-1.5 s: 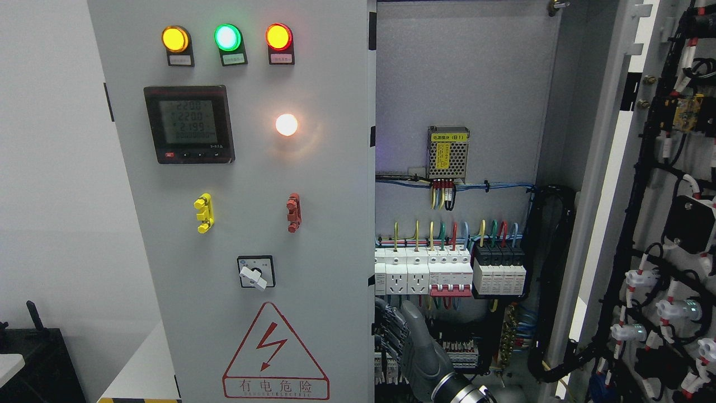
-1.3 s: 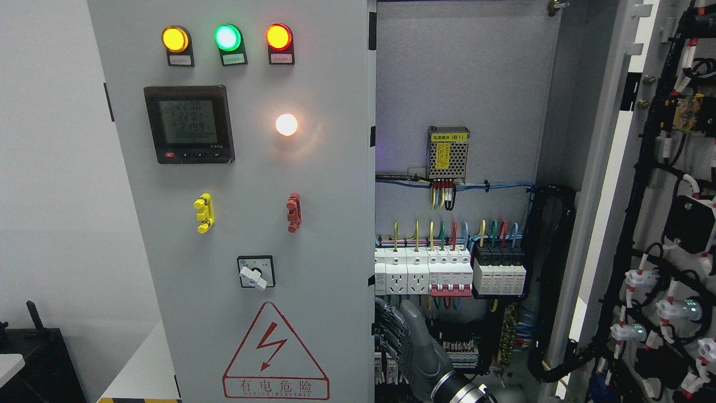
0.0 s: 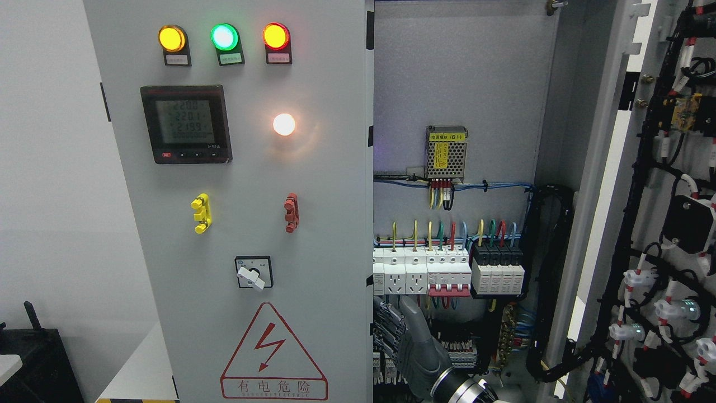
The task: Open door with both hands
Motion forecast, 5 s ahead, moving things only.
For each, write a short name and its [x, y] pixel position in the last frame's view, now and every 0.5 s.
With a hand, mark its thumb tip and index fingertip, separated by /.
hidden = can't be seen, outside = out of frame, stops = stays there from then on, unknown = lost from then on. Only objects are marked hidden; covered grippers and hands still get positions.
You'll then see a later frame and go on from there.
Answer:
grey cabinet door with meter and lamps: [246, 201] [244, 201] [242, 201] [240, 201] [238, 201] [235, 201] [228, 201] [219, 201] [208, 201] [193, 201] [169, 201]
grey robot hand: [404, 299]/[368, 299] [402, 303]/[365, 306] [399, 307]/[361, 313] [392, 313]/[359, 319] [385, 319]/[356, 324] [376, 325]/[350, 333] [366, 332]/[338, 349] [355, 343]/[324, 365] [341, 361]/[306, 381] [326, 381]/[280, 402] outside

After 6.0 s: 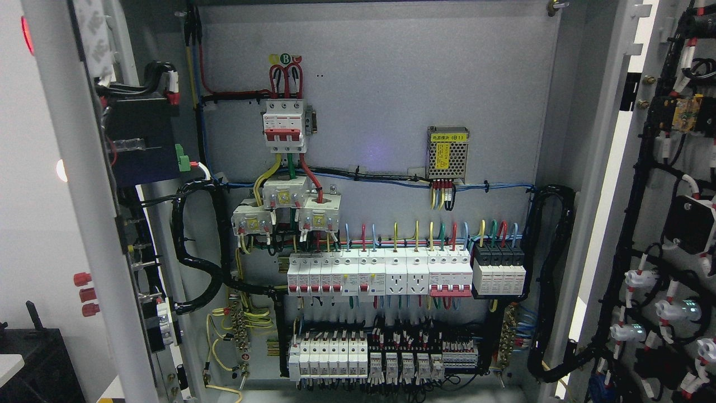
grey cabinet door with meter and lamps: [121, 201] [85, 201] [72, 201] [64, 201] stops

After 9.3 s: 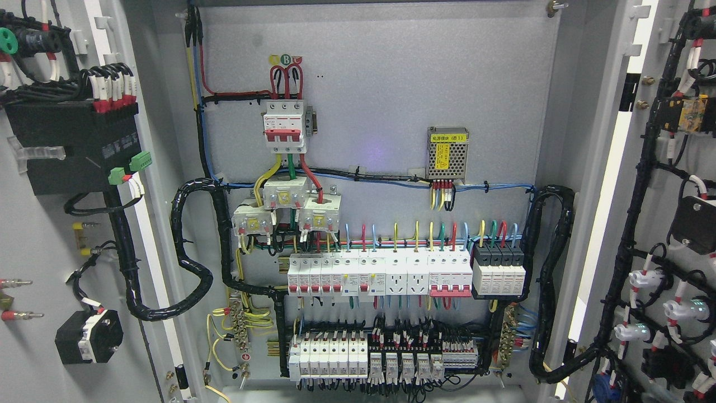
grey cabinet door with meter and lamps: [54, 201] [51, 201] [49, 201] [47, 201] [45, 201] [42, 201] stops
grey cabinet door with wired switches: [671, 213] [673, 213] [676, 213] [677, 213] [679, 213] [682, 213] stops

